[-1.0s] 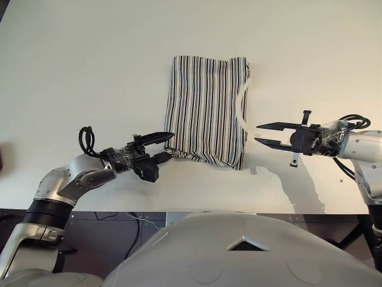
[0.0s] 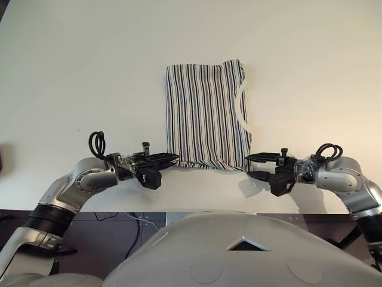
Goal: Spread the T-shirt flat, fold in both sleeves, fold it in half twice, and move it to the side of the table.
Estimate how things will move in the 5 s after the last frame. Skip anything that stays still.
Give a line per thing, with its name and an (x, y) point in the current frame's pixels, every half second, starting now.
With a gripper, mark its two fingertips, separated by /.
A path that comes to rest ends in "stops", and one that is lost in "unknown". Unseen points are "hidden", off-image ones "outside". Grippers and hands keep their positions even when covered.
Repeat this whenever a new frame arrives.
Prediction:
striped T-shirt: (208, 116) (207, 117) (210, 122) (222, 139) (222, 123) (221, 120) (254, 108) (374, 89) stops
left gripper: (179, 156)/(177, 163) (180, 159)/(178, 165) (181, 160)/(178, 166) (183, 155)/(182, 161) (183, 102)/(184, 110) (173, 81)/(180, 93) (158, 55)/(168, 65) (154, 47)/(167, 56) (152, 57)/(167, 58) (163, 44)/(179, 45) (172, 47)/(187, 49)
right gripper: (245, 158)/(247, 173) (238, 156)/(242, 168) (245, 157)/(250, 164) (272, 142)/(271, 150) (257, 83)/(254, 91) (247, 74)/(242, 83) (255, 105)/(253, 113) (358, 80)/(352, 84) (297, 52)/(287, 54) (298, 54)/(288, 55) (300, 50)/(290, 52)

